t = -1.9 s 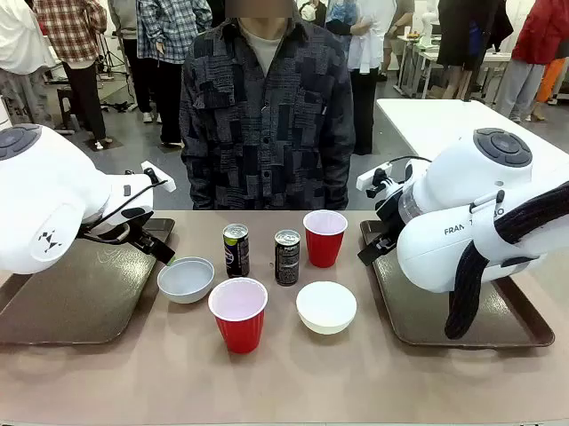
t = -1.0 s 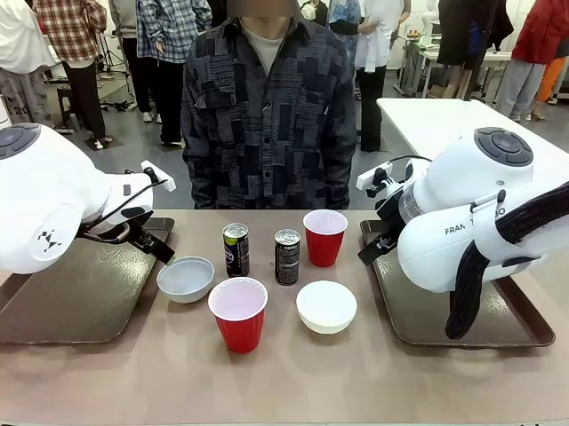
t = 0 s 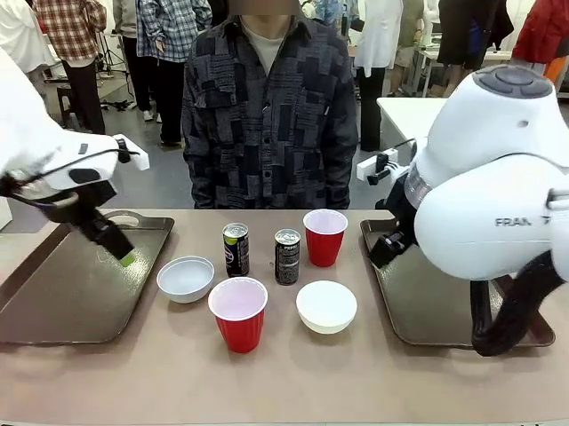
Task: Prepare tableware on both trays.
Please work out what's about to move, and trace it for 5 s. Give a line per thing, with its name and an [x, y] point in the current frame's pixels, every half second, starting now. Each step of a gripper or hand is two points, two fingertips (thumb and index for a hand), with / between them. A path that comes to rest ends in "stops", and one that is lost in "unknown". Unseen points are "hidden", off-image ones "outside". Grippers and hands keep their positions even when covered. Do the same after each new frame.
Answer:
black Pepsi can: [236, 250] [236, 250] [236, 250] [236, 250] [236, 250] [236, 250] [236, 250] [236, 250] [241, 196] [245, 142] [257, 96]
hand on the right: outside outside outside outside outside [322, 205]/[327, 212] [285, 198]/[282, 205] [240, 229]/[240, 256] [248, 184]/[237, 205] [256, 139]/[234, 154] [271, 92]/[240, 102]
robot's left gripper: [125, 267]/[96, 242] [78, 291]/[43, 264] [85, 275]/[53, 261] [13, 224]/outside outside outside outside outside [12, 217]/outside [101, 232]/[54, 231] [151, 248]/[109, 247]
robot's right gripper: [418, 247]/[382, 270] [468, 271]/[422, 294] [471, 259]/[427, 262] [539, 257]/[508, 232] outside/[551, 236] outside outside stops

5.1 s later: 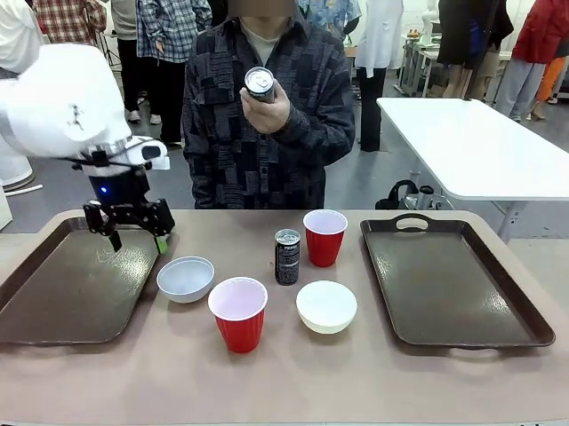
black Pepsi can: [260, 88] [321, 108] [430, 192] [439, 215] [442, 224] stops
pale blue-gray bowl: [186, 280] [186, 280] [186, 280] [186, 280] [188, 279] [193, 277] [185, 272] [162, 259] [122, 250] [69, 244] [62, 243]
hand on the left: outside outside outside outside outside outside outside [215, 197]/[210, 204] [229, 227]/[208, 241] [253, 276]/[205, 303] [259, 300]/[219, 328]
hand on the right: [275, 83]/[243, 91] [302, 103]/[310, 114] [418, 190]/[450, 187] [429, 210]/[461, 204] outside outside outside outside outside outside outside
robot's left gripper: [160, 252]/[118, 251] [169, 258]/[128, 257] [179, 265]/[140, 263] [181, 280]/[158, 278] [181, 276]/[166, 274] [174, 277]/[171, 277] [172, 276]/[170, 276] [155, 256]/[153, 255] [89, 250]/[87, 250] [43, 245]/[41, 245] [37, 244]/[35, 244]

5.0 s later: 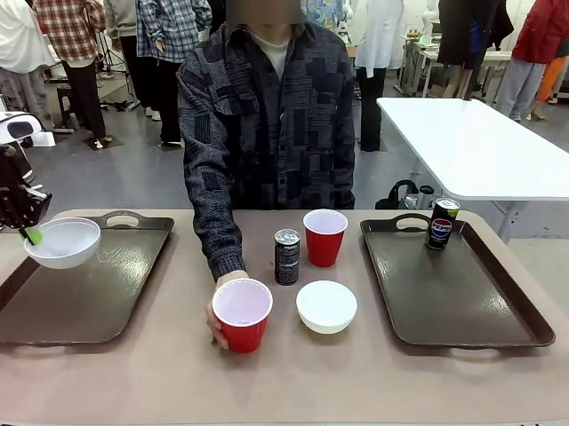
red plastic cup: [242, 314] [213, 282] [163, 275] [113, 267] [62, 259] stops
pale blue-gray bowl: [62, 243] [69, 247] [50, 259] [31, 272] [12, 284] [47, 279] [83, 274] [97, 288] [97, 295] stops
hand on the left: [259, 300]/[219, 328] [227, 270]/[192, 294] [184, 266]/[150, 278] [141, 262]/[107, 263] [98, 257]/[65, 248] outside outside outside outside outside outside
robot's left gripper: [37, 244]/[35, 244] [46, 248]/[44, 248] [22, 269]/[21, 269] outside outside [28, 270]/[26, 270] [63, 276]/[61, 276] [76, 287]/[74, 287] [79, 295]/[69, 294] [85, 291]/[52, 287] [80, 281]/[41, 273]

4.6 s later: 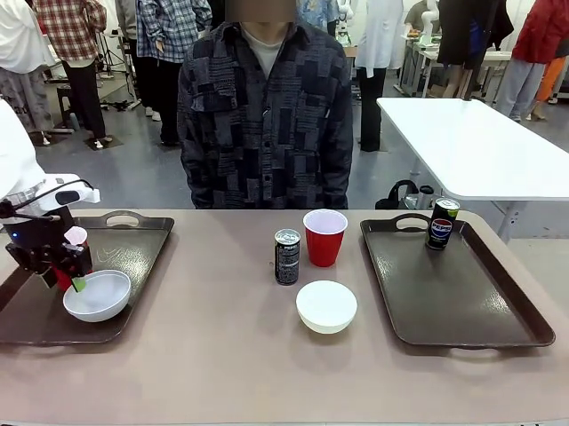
red plastic cup: [325, 238] [325, 238] [325, 238] [325, 238] [326, 237] [317, 211] [269, 100] [258, 83] [309, 137] [374, 208] [396, 231]
hand on the right: outside outside [316, 194]/[317, 204] [317, 205]/[330, 215] [317, 226]/[347, 238] [306, 204]/[327, 218] [274, 107]/[244, 119] [281, 86]/[234, 95] [315, 135]/[300, 143] [355, 201]/[386, 209] [351, 214]/[381, 221]
robot's left gripper: [84, 290]/[51, 285] [79, 274]/[37, 265] [78, 257]/[33, 249] [78, 262]/[33, 253] [82, 238]/[43, 236] [15, 200]/outside outside outside stops
robot's right gripper: outside outside outside outside outside/[565, 244] [537, 252]/[496, 226] [481, 245]/[432, 224] [476, 245]/[427, 226] [463, 248]/[413, 233] [432, 262]/[385, 256] [495, 302]/[442, 307]

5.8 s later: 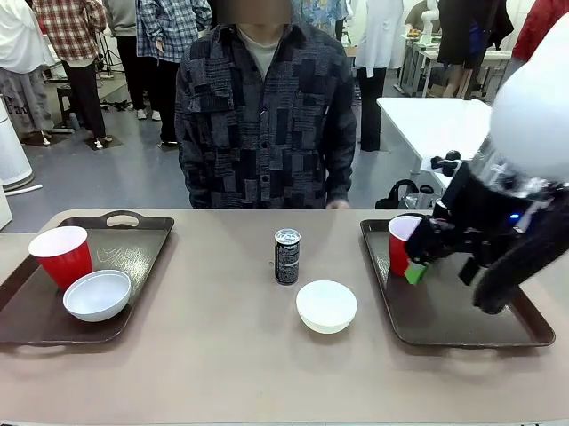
black Pepsi can: [287, 257] [287, 257] [287, 257] [287, 257] [287, 257] [287, 257] [287, 257] [285, 254] [252, 145] [242, 79] [212, 122]
hand on the left: outside outside outside outside outside outside [284, 236]/[284, 264] [287, 240]/[292, 265] [263, 149]/[269, 160] [264, 82]/[229, 78] [219, 120]/[220, 130]
robot's right gripper: [465, 283]/[414, 281] [409, 278]/[364, 273] [397, 266]/[354, 261] [396, 268]/[352, 266] [379, 277]/[336, 278] [367, 286]/[326, 291] [376, 287]/[335, 298] [449, 288]/[399, 298] [445, 291]/[396, 301] [426, 288]/[379, 293] [383, 287]/[340, 290]

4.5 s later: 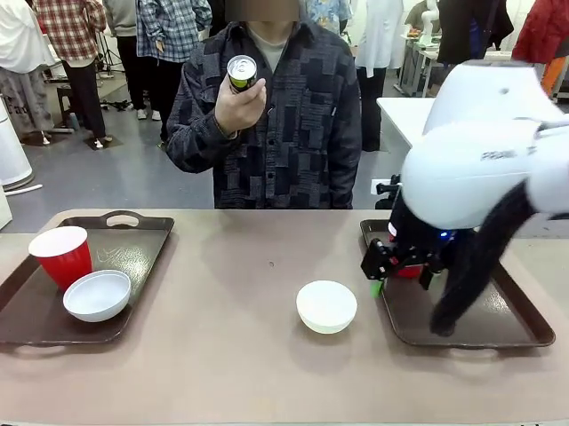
black Pepsi can: [242, 79] [212, 122] [118, 198] [120, 213] [121, 222] stops
white bowl: [326, 307] [326, 307] [326, 307] [329, 304] [328, 301] [336, 284] [363, 253] [399, 251] [436, 249] [436, 256] [431, 277]
hand on the left: [264, 82]/[229, 78] [219, 120]/[220, 130] [130, 192]/[98, 194] [131, 203]/[101, 204] [132, 209]/[102, 209] outside outside outside outside outside outside
robot's right gripper: [426, 288]/[379, 293] [383, 287]/[340, 290] [368, 293]/[342, 294] [364, 298]/[344, 299] [353, 298]/[351, 299] [357, 282]/[355, 282] [395, 250]/[393, 250] [458, 252]/[456, 252] [465, 250]/[463, 250] [464, 258]/[462, 257] [458, 279]/[456, 278]

